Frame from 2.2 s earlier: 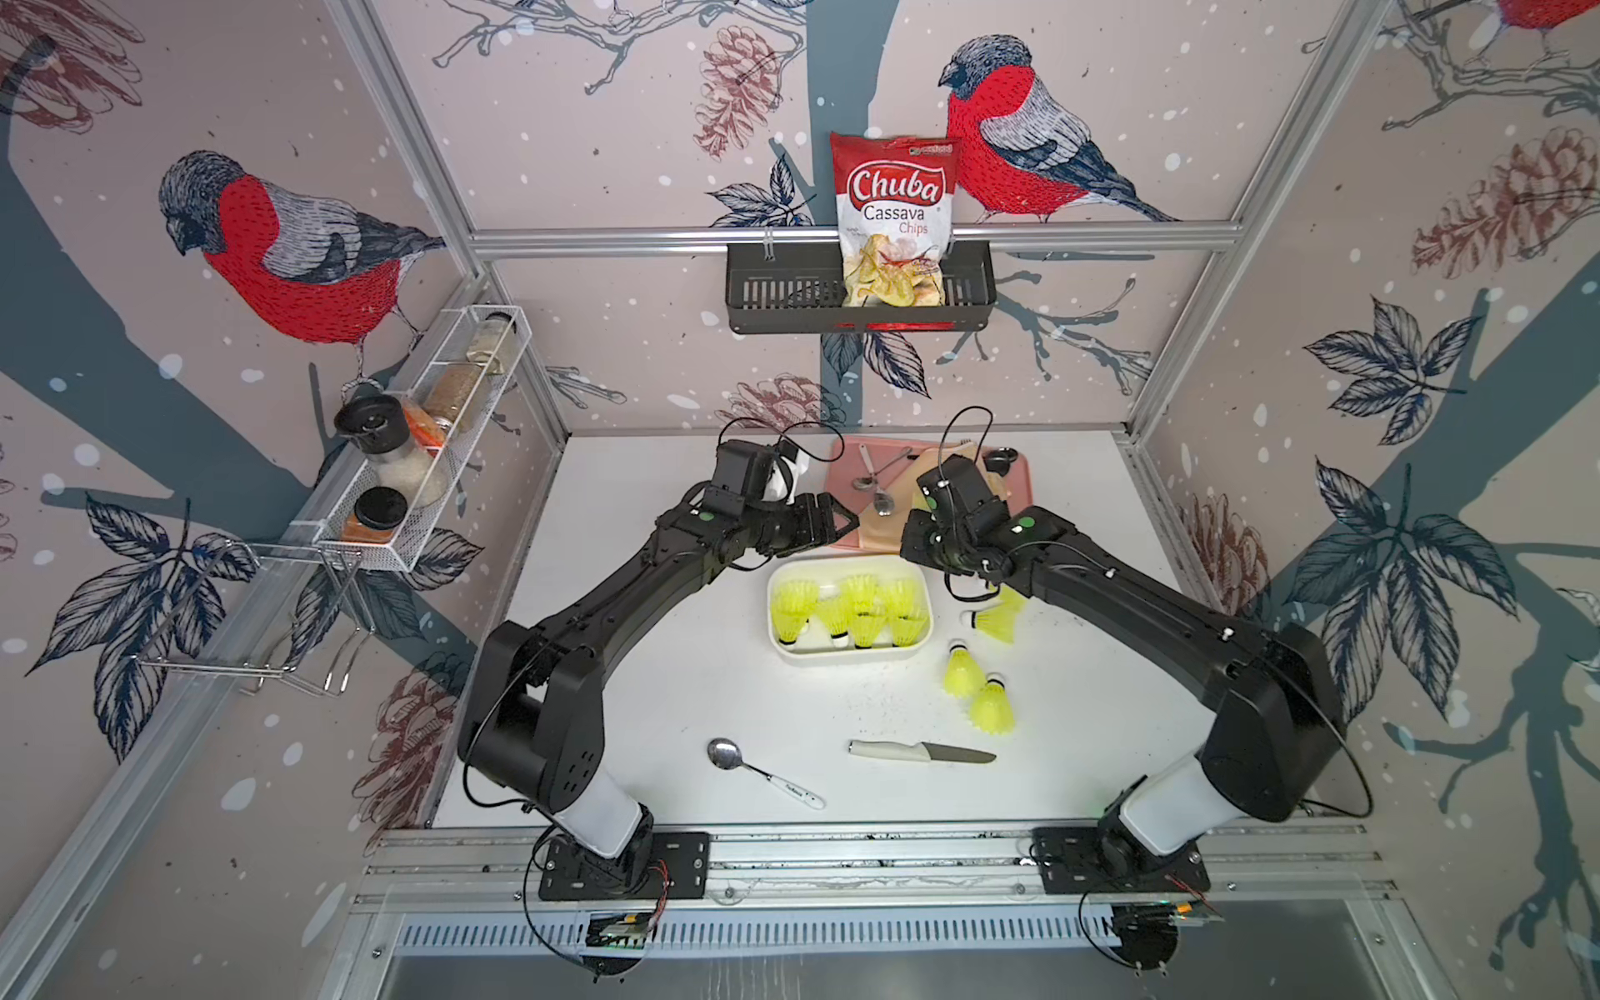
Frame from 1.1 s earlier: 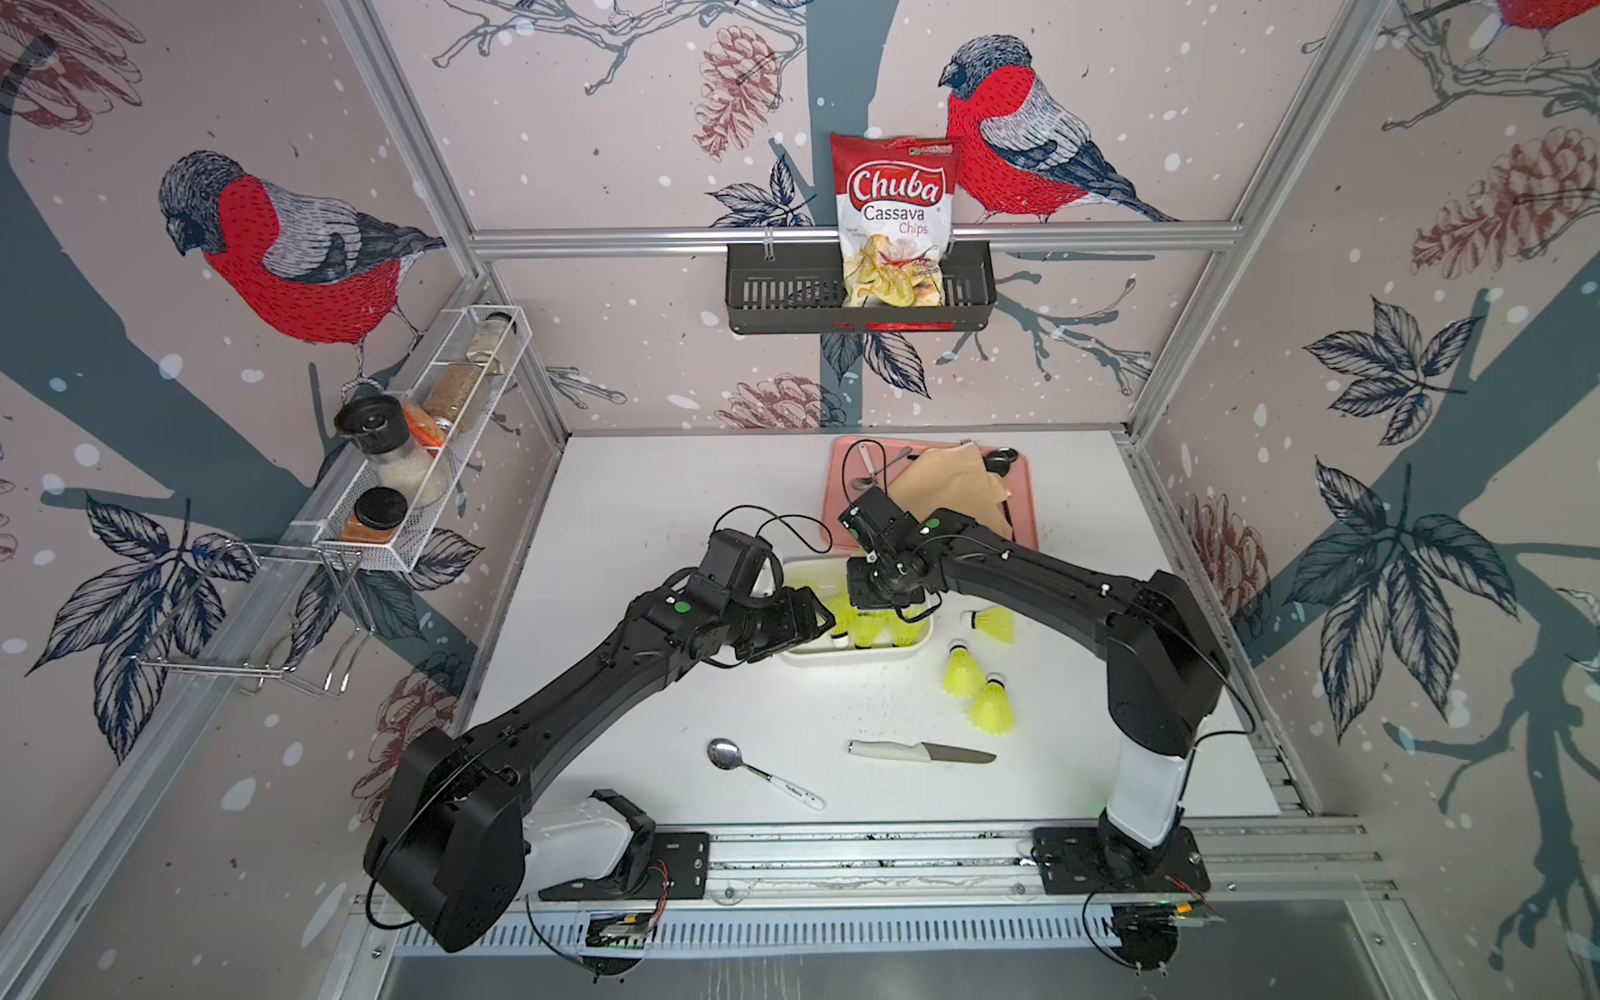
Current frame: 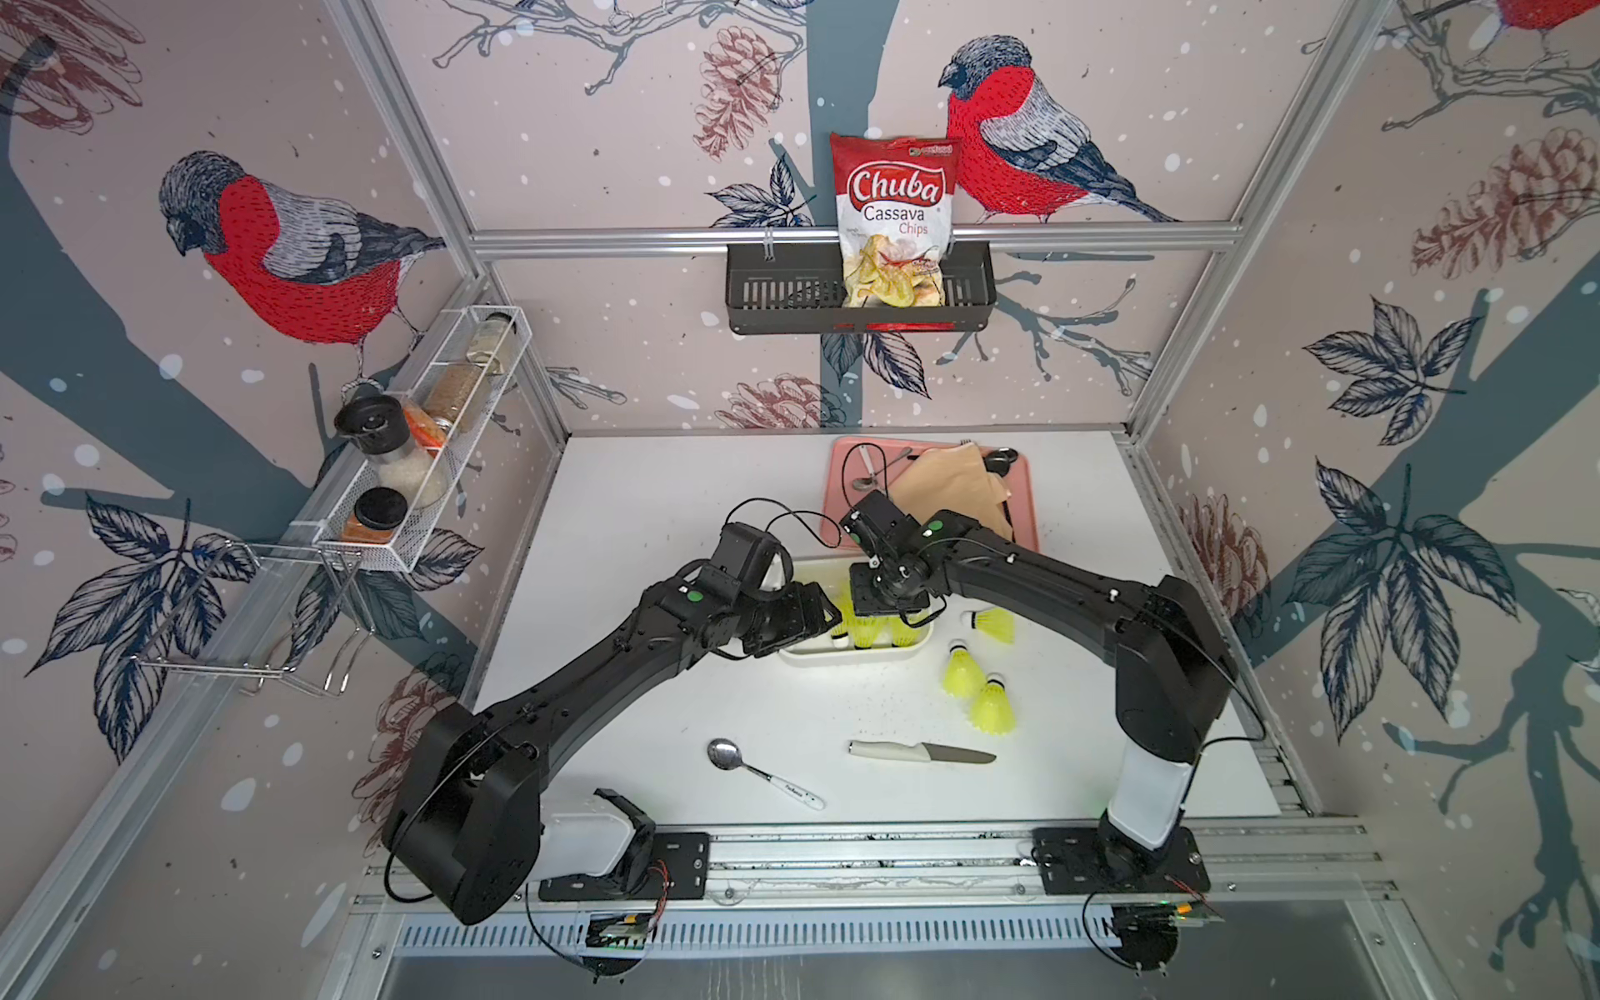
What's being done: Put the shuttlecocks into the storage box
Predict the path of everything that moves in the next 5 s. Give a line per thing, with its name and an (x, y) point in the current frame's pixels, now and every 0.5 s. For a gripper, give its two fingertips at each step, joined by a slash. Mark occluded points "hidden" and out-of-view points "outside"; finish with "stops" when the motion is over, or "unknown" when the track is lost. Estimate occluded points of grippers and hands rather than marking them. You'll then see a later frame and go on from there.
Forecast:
robot's left gripper: (800, 633)/(840, 618) (804, 616)/(844, 601) (825, 574)/(869, 565) (868, 542)/(908, 538) (906, 540)/(941, 539) (924, 539)/(956, 540) (936, 544)/(967, 545) (935, 544)/(967, 546) (935, 544)/(967, 546) (918, 523)/(951, 521) (856, 524)/(890, 516)
robot's right gripper: (854, 603)/(883, 602) (877, 584)/(912, 585) (927, 569)/(961, 581) (962, 557)/(989, 581) (975, 559)/(991, 588) (979, 566)/(990, 594) (987, 577)/(997, 604) (985, 579)/(992, 600) (986, 580)/(992, 594) (1000, 536)/(1008, 550) (955, 509)/(968, 519)

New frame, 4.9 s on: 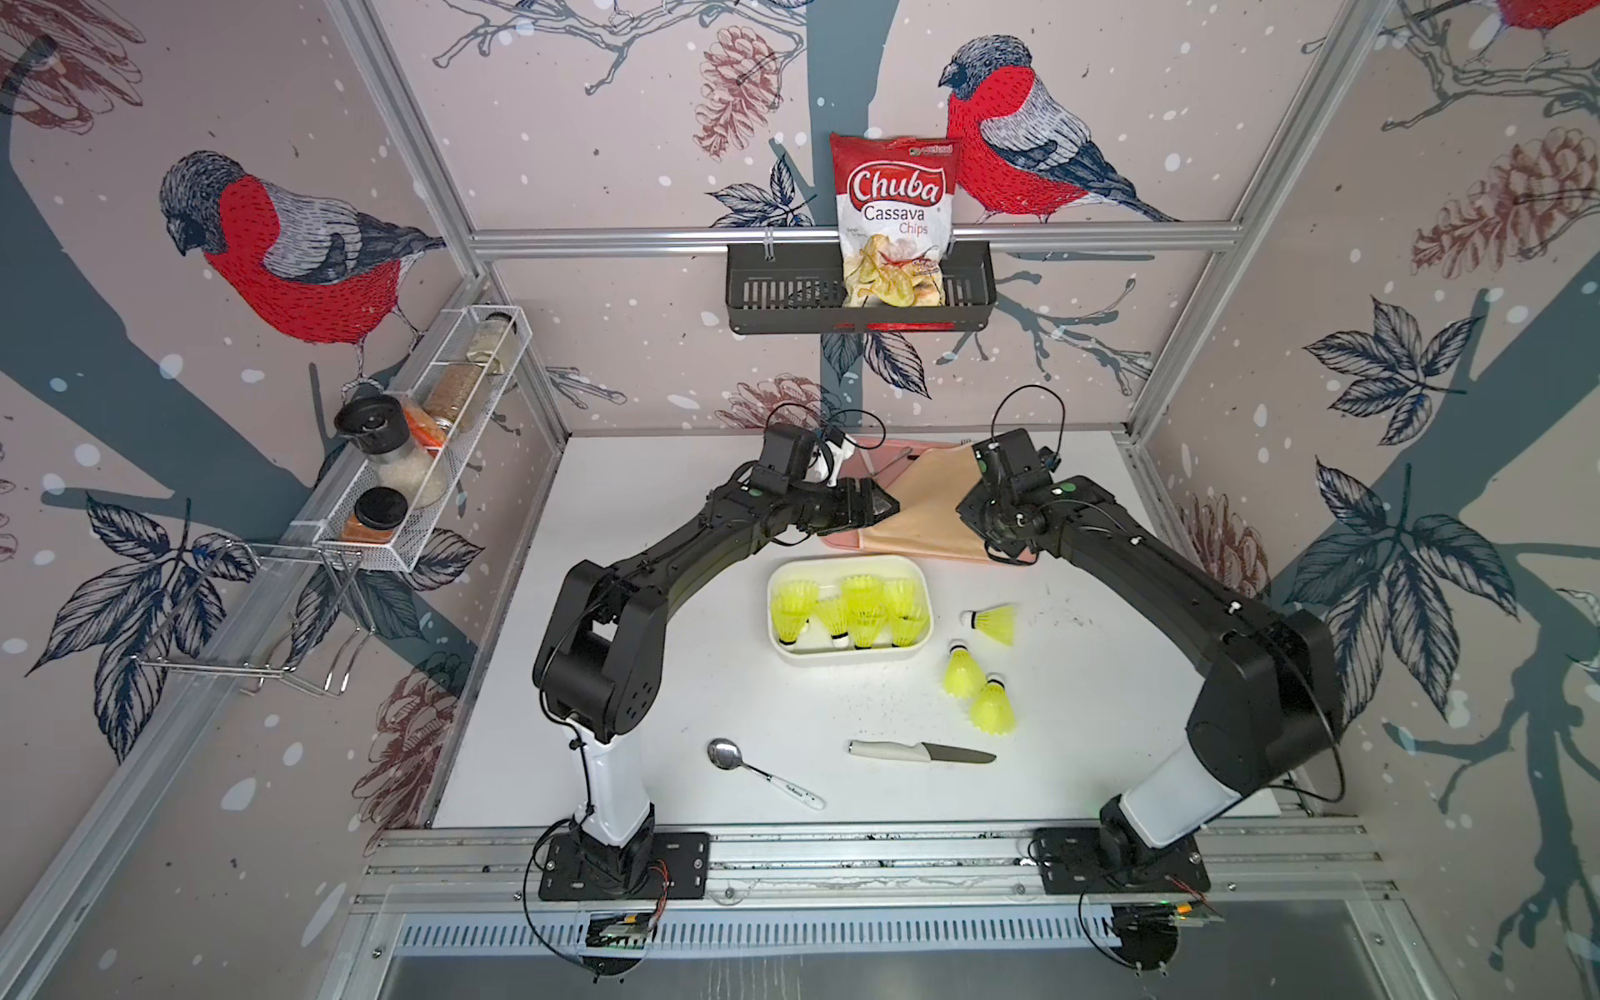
robot's left gripper: (866, 516)/(900, 509) (784, 547)/(820, 533) (729, 604)/(768, 585) (725, 625)/(763, 606) (729, 639)/(765, 620) (732, 638)/(767, 619) (738, 639)/(774, 619) (740, 628)/(776, 609) (753, 599)/(794, 583) (811, 569)/(852, 564) (867, 561)/(907, 561)
robot's right gripper: (972, 512)/(984, 523) (874, 526)/(890, 530) (800, 574)/(816, 574) (781, 594)/(796, 593) (784, 603)/(800, 602) (776, 609)/(804, 605) (783, 604)/(813, 600) (793, 588)/(825, 585) (847, 562)/(879, 566) (937, 567)/(965, 586) (949, 579)/(972, 607)

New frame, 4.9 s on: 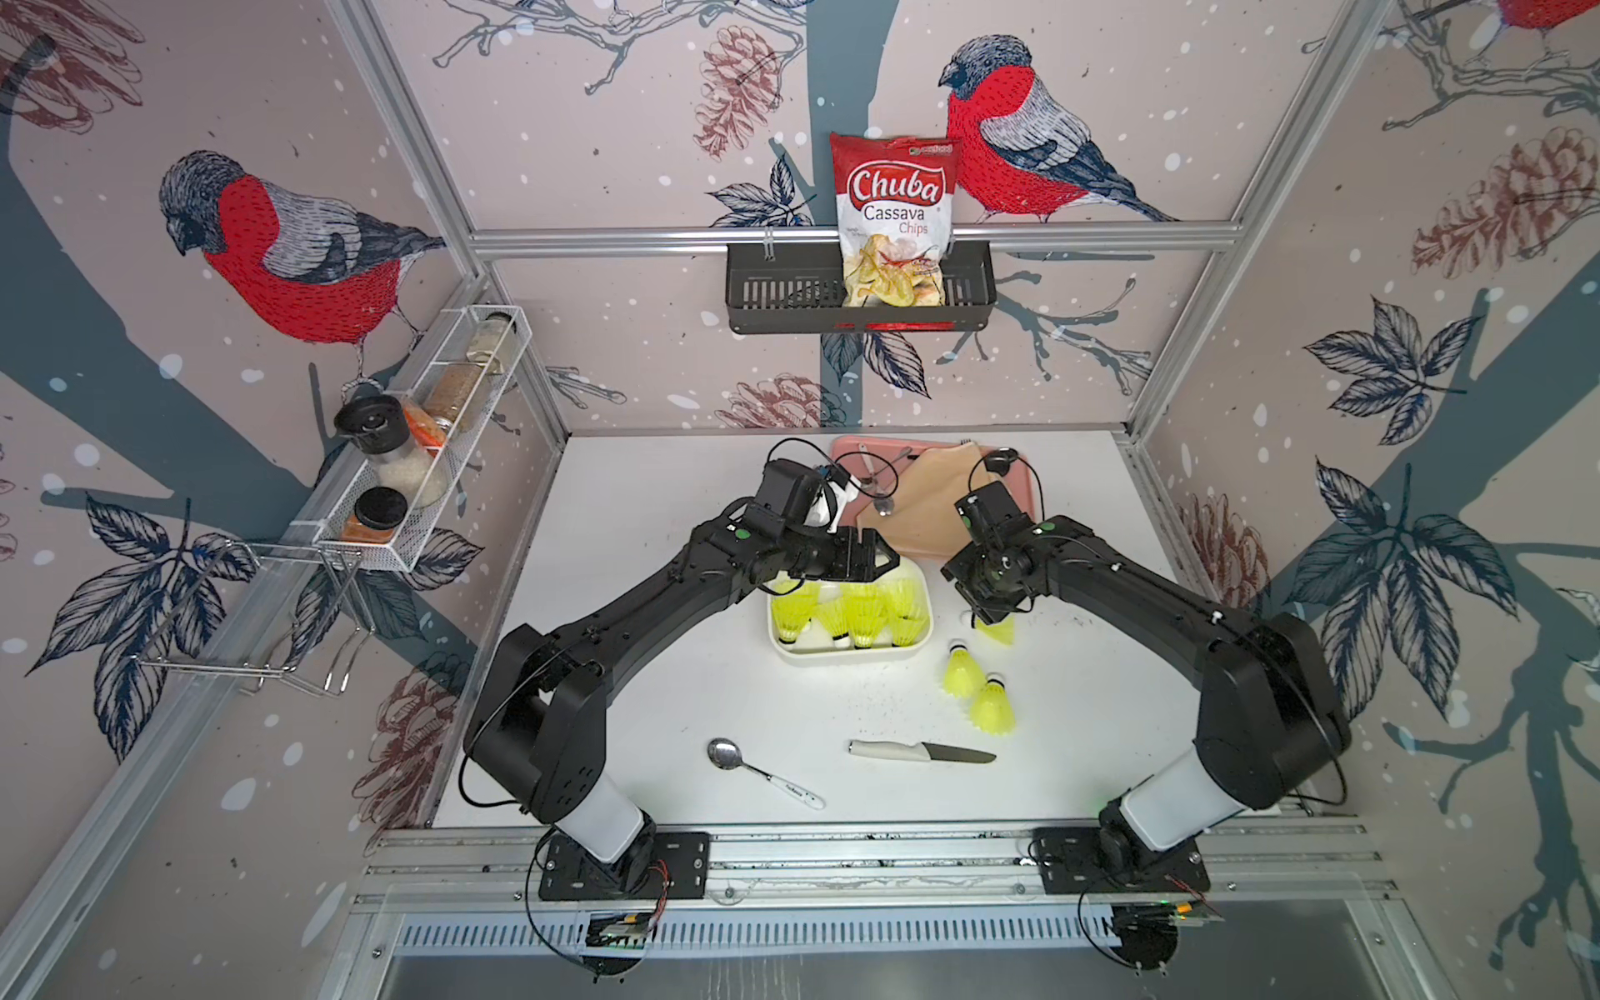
robot's left gripper: (858, 561)/(898, 561) (889, 548)/(929, 548) (910, 544)/(949, 545) (920, 552)/(958, 555) (922, 553)/(960, 554) (918, 551)/(958, 547) (919, 551)/(959, 547) (893, 534)/(933, 527) (827, 565)/(866, 555) (777, 612)/(819, 600) (758, 655)/(798, 638)
robot's right gripper: (949, 579)/(972, 606) (956, 586)/(975, 618) (957, 599)/(970, 629) (970, 600)/(981, 627) (965, 603)/(976, 627) (967, 608)/(976, 625) (968, 607)/(976, 621) (957, 558)/(968, 570) (896, 575)/(911, 581) (844, 625)/(860, 624) (824, 639)/(840, 637)

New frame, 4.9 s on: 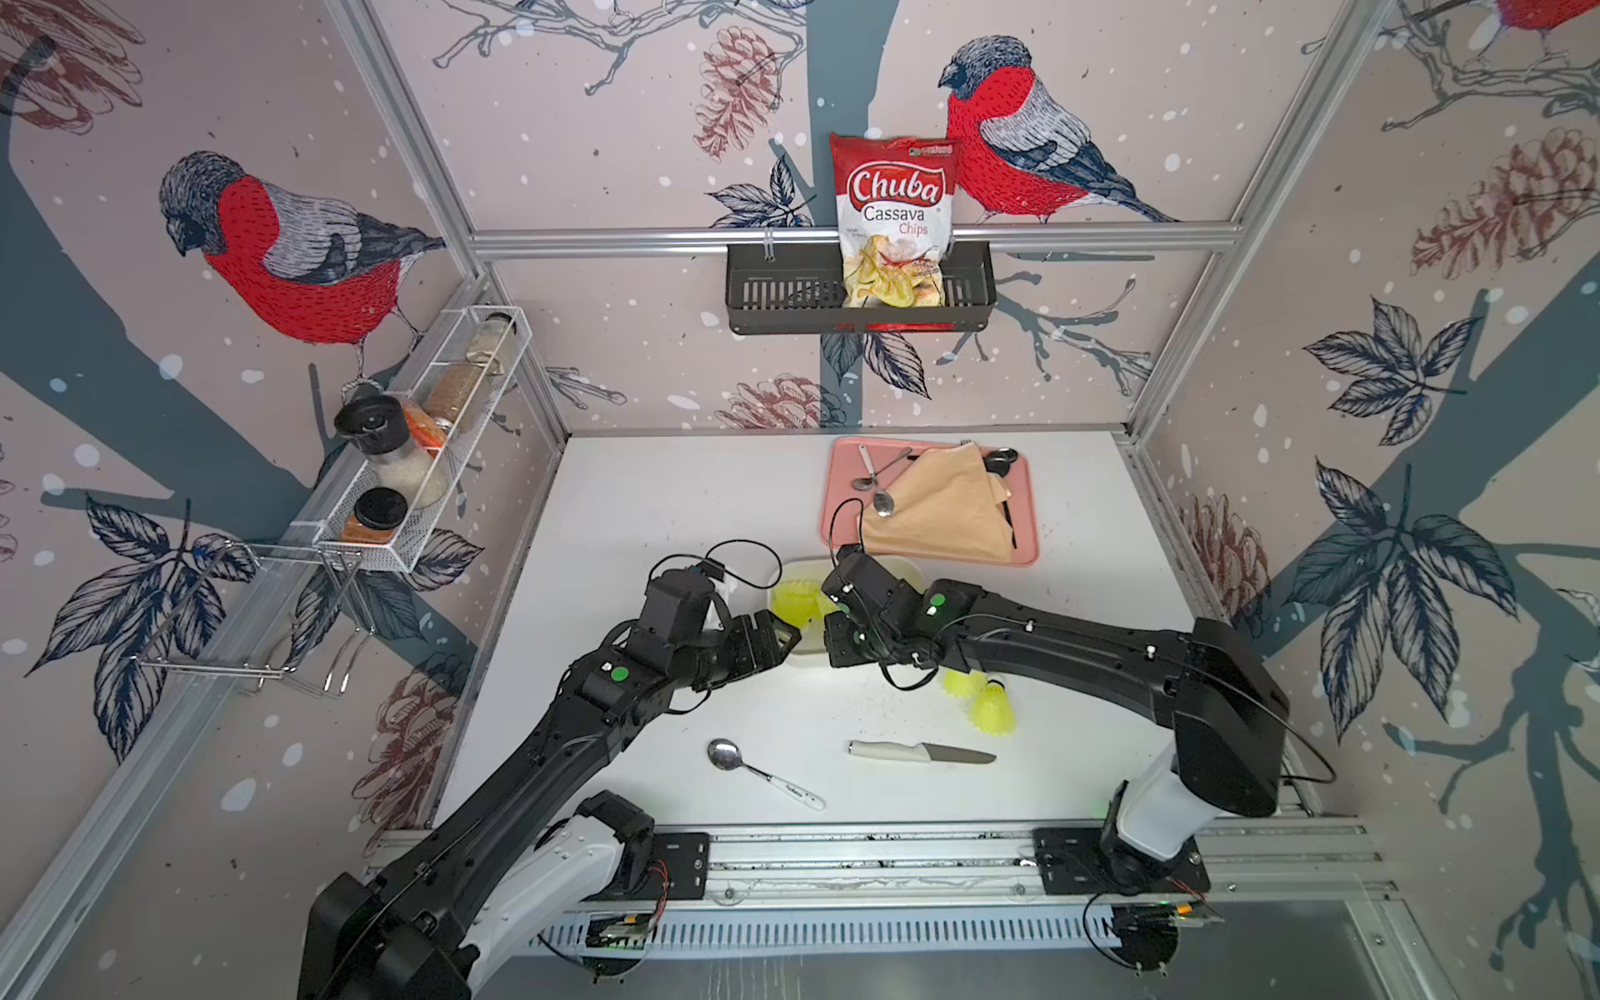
robot's left gripper: (758, 652)/(799, 635) (760, 666)/(799, 647) (763, 662)/(801, 644) (764, 662)/(802, 643) (765, 659)/(804, 641) (766, 659)/(804, 641) (766, 659)/(804, 641) (767, 658)/(805, 640) (771, 641)/(809, 623) (807, 603)/(848, 592) (870, 635)/(911, 637)
robot's right gripper: (826, 640)/(842, 638) (819, 637)/(835, 635) (820, 638)/(836, 635) (822, 641)/(850, 636) (819, 631)/(841, 628) (828, 620)/(835, 619) (822, 605)/(829, 605) (827, 608)/(834, 607) (830, 595)/(842, 594) (925, 603)/(942, 608) (938, 702)/(954, 711)

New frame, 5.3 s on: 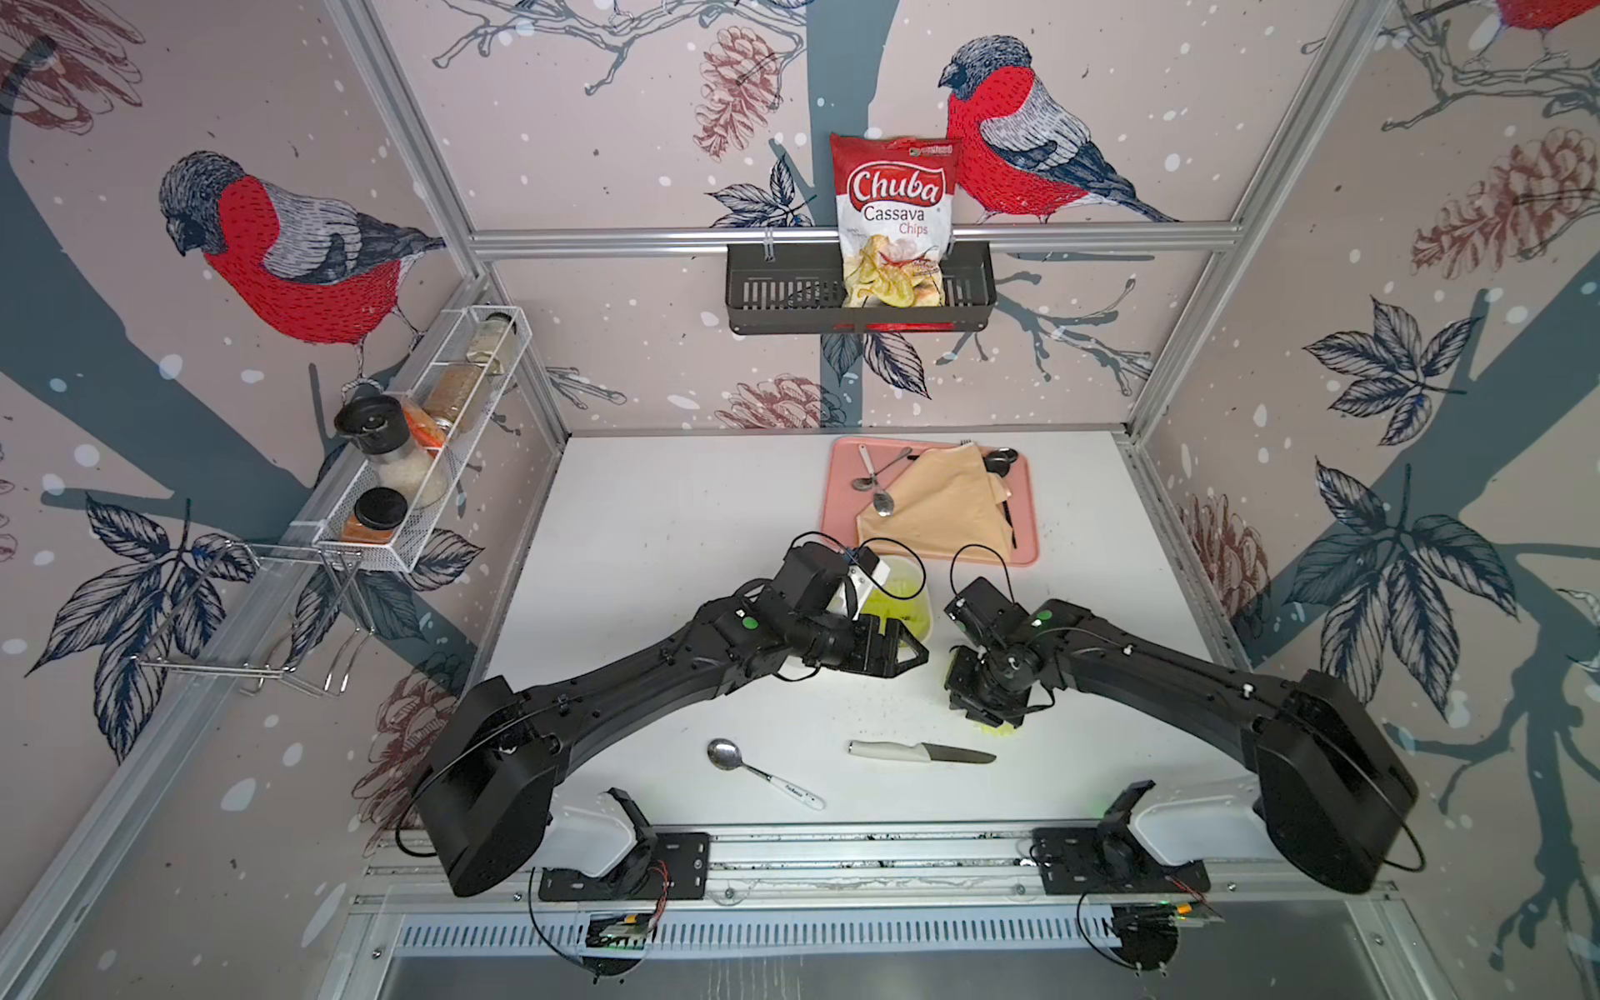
yellow shuttlecock: (995, 707) (1029, 702) (1048, 685) hidden hidden hidden hidden hidden hidden hidden hidden
robot's left gripper: (885, 652)/(926, 656) (902, 640)/(943, 644) (933, 617)/(973, 619) (954, 609)/(993, 611) (962, 611)/(1003, 611) (965, 614)/(1006, 611) (964, 606)/(1005, 603) (849, 558)/(885, 544) (758, 614)/(794, 595) (754, 637)/(789, 617) (766, 645)/(799, 625)
robot's right gripper: (952, 705)/(966, 714) (1002, 690)/(1016, 701) (1015, 665)/(1037, 687) (1015, 650)/(1031, 677) (1018, 663)/(1033, 689) (1020, 671)/(1033, 690) (1020, 653)/(1031, 668) (927, 582)/(943, 589) (839, 603)/(856, 604) (828, 608)/(845, 609) (825, 613)/(842, 613)

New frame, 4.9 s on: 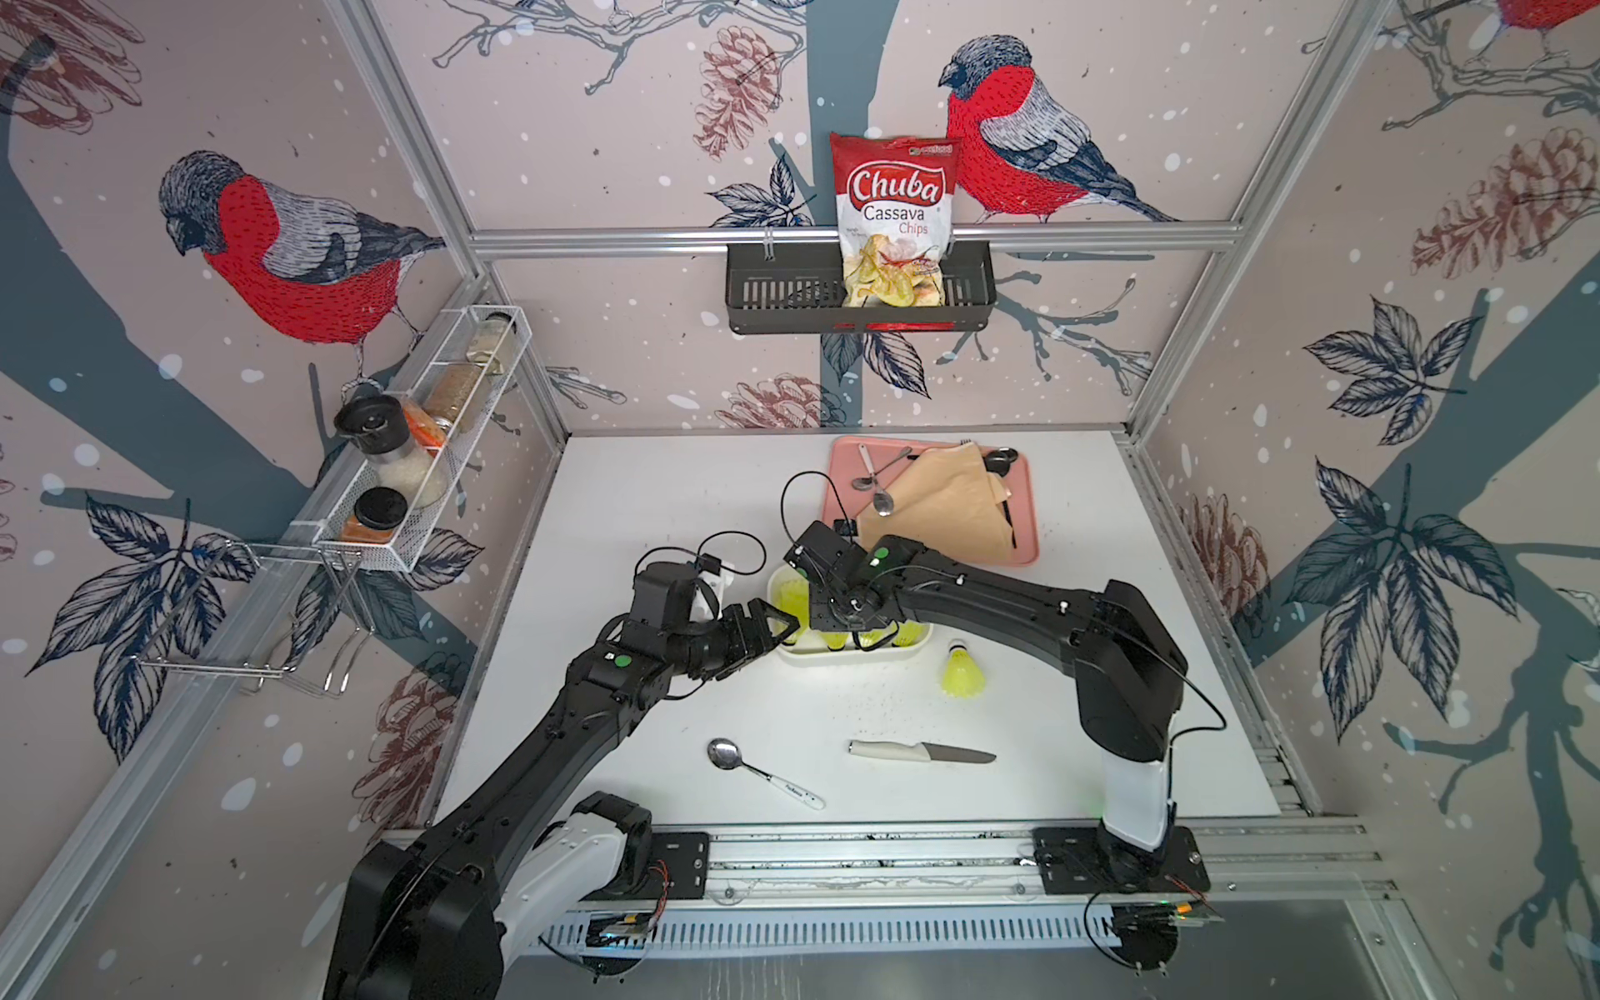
robot's left gripper: (764, 644)/(797, 624) (774, 646)/(806, 627) (777, 648)/(810, 630) (800, 662)/(836, 649) (819, 660)/(856, 650) (855, 639)/(893, 631) (888, 598)/(930, 592) (901, 577)/(944, 572) (893, 570)/(934, 564) (888, 575)/(929, 568) (874, 580)/(914, 572)
robot's right gripper: (825, 613)/(842, 613) (823, 618)/(847, 616) (834, 615)/(861, 614) (897, 678)/(919, 680) (917, 673)/(935, 682) (959, 642)/(982, 662) (967, 615)/(987, 644) (953, 596)/(968, 616) (952, 597)/(968, 612) stops

